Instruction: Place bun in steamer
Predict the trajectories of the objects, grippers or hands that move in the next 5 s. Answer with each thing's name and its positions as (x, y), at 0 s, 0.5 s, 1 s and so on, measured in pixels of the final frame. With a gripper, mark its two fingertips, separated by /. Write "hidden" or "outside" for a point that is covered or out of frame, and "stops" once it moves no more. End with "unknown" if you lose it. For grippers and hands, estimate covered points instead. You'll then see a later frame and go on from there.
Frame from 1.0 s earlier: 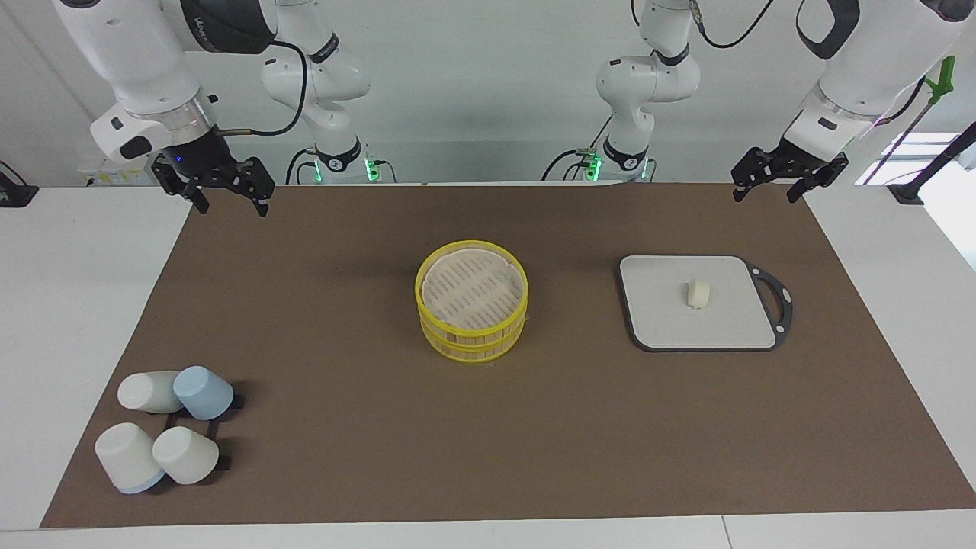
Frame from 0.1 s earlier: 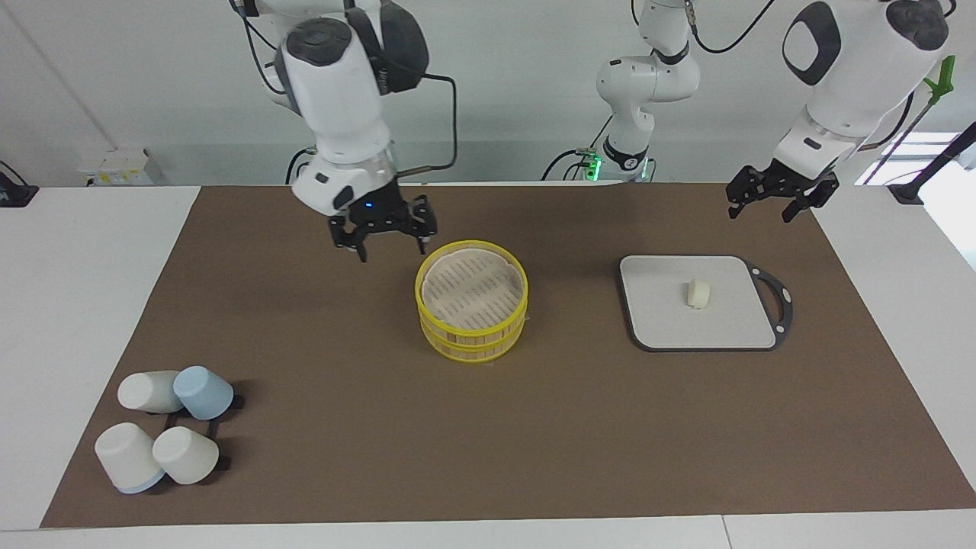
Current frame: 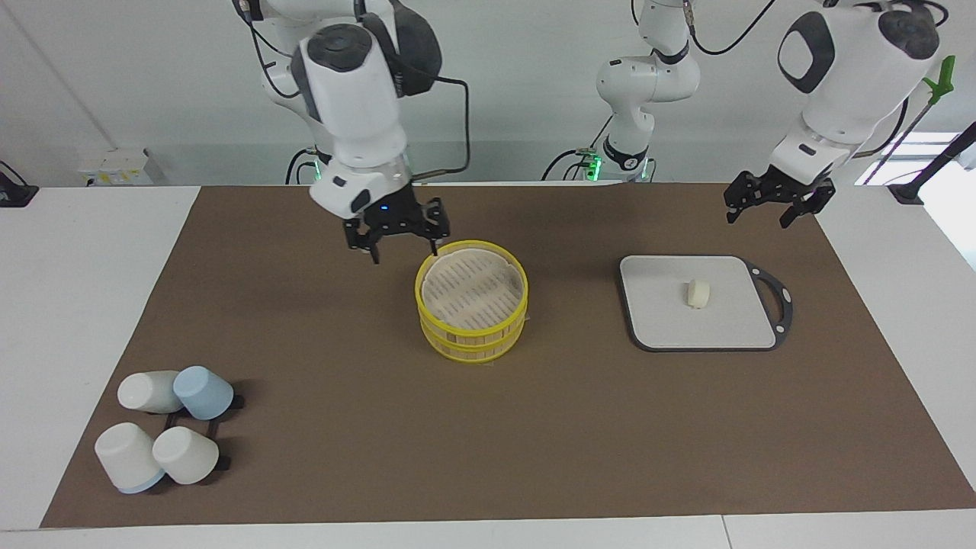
yellow-rimmed woven steamer lid: (471, 291) (471, 291) (471, 291) (471, 291) (467, 289) (447, 274) (230, 260) (212, 258) (222, 256) (297, 262) (431, 280)
small white bun: (697, 294) (697, 294) (697, 294) (698, 293) (697, 289) (676, 286) (501, 297) (479, 309) (477, 310) (477, 310) hidden
robot's left gripper: (732, 222)/(781, 226) (697, 275)/(738, 282) (687, 290)/(726, 297) (686, 299)/(702, 303) (696, 290)/(707, 293) (620, 291)/(632, 290) (481, 301)/(493, 299) (466, 319)/(481, 316) (481, 311)/(520, 300) (632, 243)/(676, 233) (718, 210)/(765, 208)
robot's right gripper: (385, 260)/(438, 254) (507, 268)/(552, 266) (508, 291)/(549, 289) (518, 296)/(530, 296) (522, 293)/(526, 293) (463, 261)/(467, 261) (291, 243)/(295, 242) (280, 241)/(285, 240) (292, 240)/(296, 239) (380, 248)/(384, 248) (508, 274)/(512, 274)

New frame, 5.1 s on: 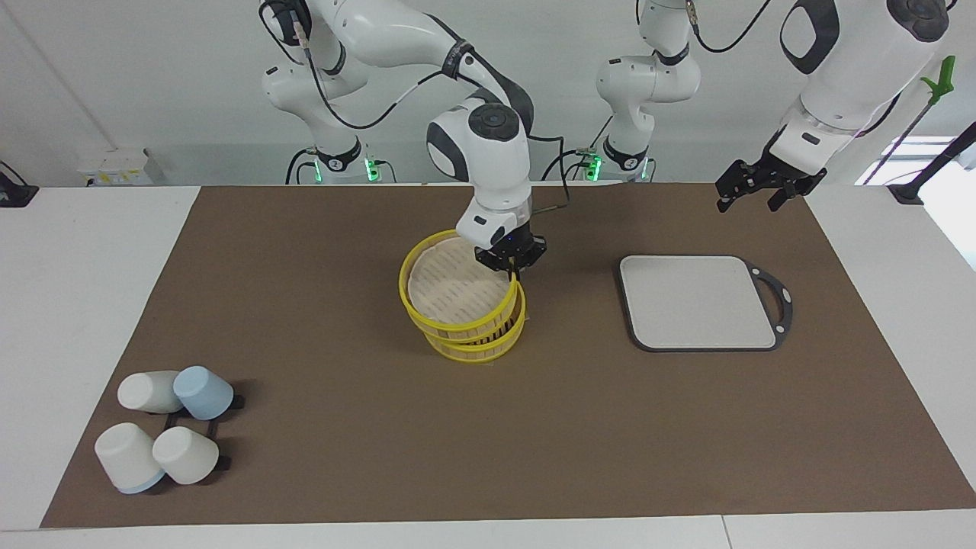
robot's right gripper: (513, 280)/(517, 280) (528, 288)/(531, 288) (523, 293)/(527, 293) (522, 293)/(526, 292) (522, 296)/(526, 296) (511, 303)/(532, 301) (493, 290)/(523, 288) (321, 221)/(374, 217) (263, 184)/(319, 183) (251, 205)/(307, 203) (250, 206)/(307, 204)

